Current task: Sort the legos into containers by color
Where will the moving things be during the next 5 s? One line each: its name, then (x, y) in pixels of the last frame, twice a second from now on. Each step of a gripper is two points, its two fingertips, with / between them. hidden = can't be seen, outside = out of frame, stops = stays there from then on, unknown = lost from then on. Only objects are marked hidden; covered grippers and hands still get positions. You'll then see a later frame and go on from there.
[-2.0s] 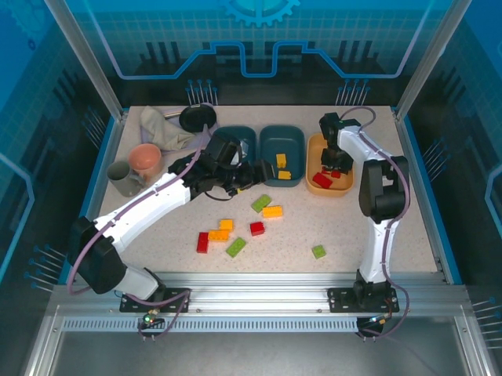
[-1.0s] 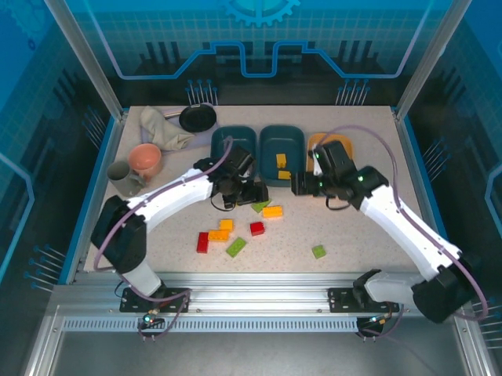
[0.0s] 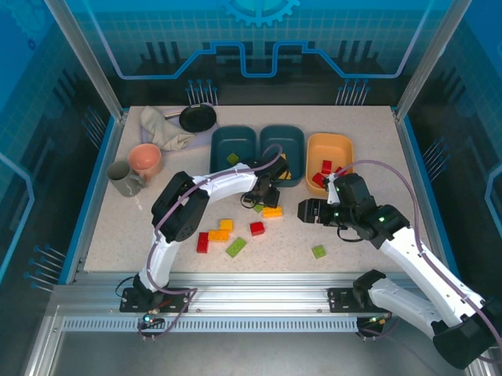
robot's left gripper: (255, 201)/(270, 204) (257, 202)/(265, 204) (252, 187)/(261, 188) (237, 142)/(245, 141) (238, 155)/(249, 150) (229, 148)/(246, 139) (175, 198)/(195, 184) (136, 256)/(157, 241) (127, 265)/(148, 252) (130, 266)/(151, 253) (174, 236)/(192, 222)
robot's right gripper: (300, 210)/(319, 212) (300, 210)/(318, 212) (294, 203)/(312, 204) (266, 171)/(284, 173) (262, 170)/(281, 173) (263, 182)/(282, 181) (212, 242)/(229, 230) (198, 251)/(217, 248) (197, 249)/(212, 249) (197, 244)/(204, 244) (258, 176)/(266, 177)

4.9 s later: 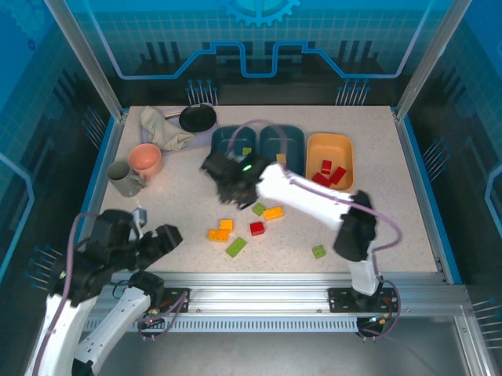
small green lego: (318, 251) (318, 251) (318, 251) (318, 251) (318, 251) (318, 251) (318, 251) (318, 251) (320, 250) (291, 204) (243, 159)
robot's left gripper: (162, 250)/(180, 237) (219, 191)/(237, 180) (258, 165)/(277, 155) (260, 167)/(278, 157) (256, 167)/(275, 158) (273, 206)/(292, 197) (299, 251)/(320, 243) (311, 256)/(328, 248) (315, 257)/(324, 253) (300, 223)/(309, 219) (236, 159)/(242, 154)
robot's right gripper: (229, 197)/(237, 197) (317, 154)/(324, 157) (316, 150)/(322, 153) (314, 153)/(322, 158) (322, 141)/(333, 147) (312, 188)/(329, 190) (322, 210)/(340, 207) (324, 217)/(342, 214) (326, 219)/(344, 216) (321, 216)/(339, 213) (280, 180)/(297, 182)

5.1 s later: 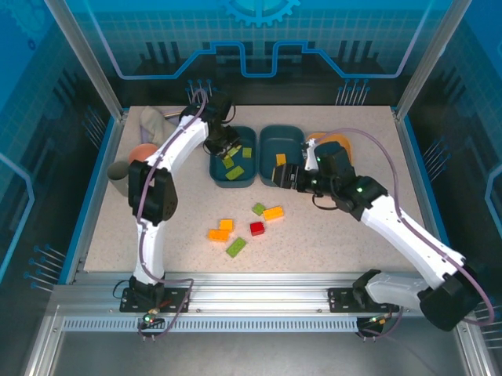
long yellow lego: (273, 213) (273, 213) (273, 213) (273, 213) (273, 213) hidden hidden hidden (277, 207) (277, 184) (276, 160)
robot's left gripper: (230, 155)/(236, 150) (230, 153)/(236, 148) (226, 150)/(239, 140) (194, 164)/(211, 149) (181, 214)/(198, 198) (190, 213)/(208, 199) (194, 212)/(212, 199) (197, 212)/(215, 199) (202, 208)/(220, 195) (212, 177)/(230, 165) (219, 174)/(237, 163)
robot's right gripper: (275, 174)/(292, 176) (271, 164)/(287, 168) (273, 171)/(290, 172) (244, 215)/(260, 206) (262, 216)/(284, 206) (266, 219)/(288, 212) (262, 217)/(283, 211) (266, 217)/(283, 212) (272, 204)/(288, 200) (276, 155)/(292, 156) (271, 141)/(285, 142)

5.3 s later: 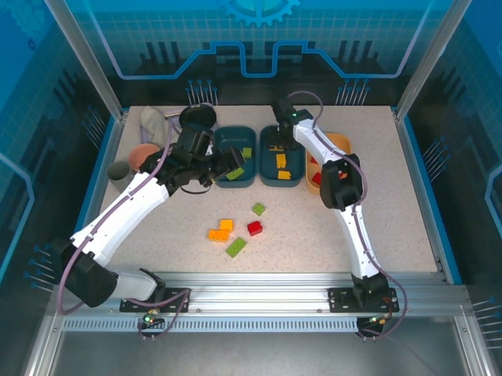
small red lego: (254, 228) (254, 228) (254, 228) (254, 228) (254, 228) hidden hidden (332, 153) hidden hidden hidden
robot's left gripper: (222, 173)/(240, 162) (212, 181)/(232, 169) (189, 211)/(209, 199) (191, 238)/(209, 226) (192, 236)/(210, 224) (212, 212)/(230, 201) (250, 175)/(268, 166) (253, 179)/(272, 172) (242, 199)/(262, 192) (248, 215)/(265, 204) (253, 216)/(263, 208)
robot's right gripper: (272, 146)/(285, 147) (267, 133)/(285, 134) (247, 196)/(270, 187) (244, 229)/(265, 220) (253, 232)/(265, 227) (283, 185)/(295, 184) (327, 149)/(336, 154) (325, 149)/(337, 159) (304, 137)/(322, 145) (292, 207)/(311, 204) (295, 213)/(313, 209)

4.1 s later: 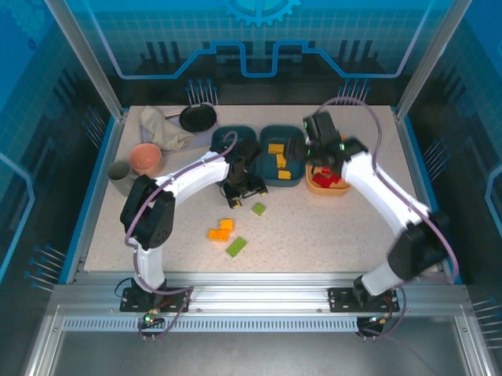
small green lego: (258, 209) (259, 209) (259, 209) (256, 190) (245, 165) (242, 157) (245, 161) stops
robot's left gripper: (241, 205)/(260, 197) (249, 217)/(264, 206) (255, 215)/(262, 209) (252, 193)/(259, 188) (234, 151)/(241, 146) (239, 160)/(248, 156) (233, 153)/(249, 145) (204, 183)/(222, 174) (218, 245)/(237, 248) (226, 247)/(243, 253) (235, 248)/(243, 252)
robot's right gripper: (291, 151)/(311, 154) (293, 209)/(312, 206) (294, 213)/(313, 209) (292, 205)/(310, 202) (268, 164)/(289, 167) (265, 158)/(285, 161) (269, 169)/(290, 171) (259, 200)/(279, 194) (279, 220)/(298, 211) (286, 227)/(306, 220) (287, 227)/(307, 221)

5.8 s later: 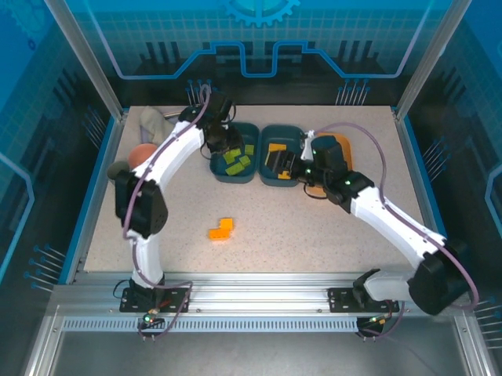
long green lego: (232, 152) (237, 147) (241, 141) stops
small yellow lego: (226, 224) (226, 224) (226, 224) (226, 224) (226, 224) (226, 224) (226, 224) hidden (273, 165) stops
robot's left gripper: (230, 150)/(238, 147) (239, 139)/(244, 134) (240, 141)/(245, 129) (226, 139)/(235, 123) (171, 221)/(185, 202) (163, 254)/(179, 237) (164, 257)/(180, 241) (190, 232)/(205, 218) (215, 201)/(231, 190) (214, 200)/(231, 189) (173, 210)/(193, 198)
robot's right gripper: (269, 159)/(287, 165) (271, 133)/(286, 143) (273, 133)/(288, 144) (247, 173)/(267, 173) (220, 215)/(243, 213) (218, 222)/(239, 222) (224, 224)/(235, 224) (256, 176)/(267, 177) (270, 160)/(279, 164) (263, 157)/(279, 165) (219, 197)/(238, 187)

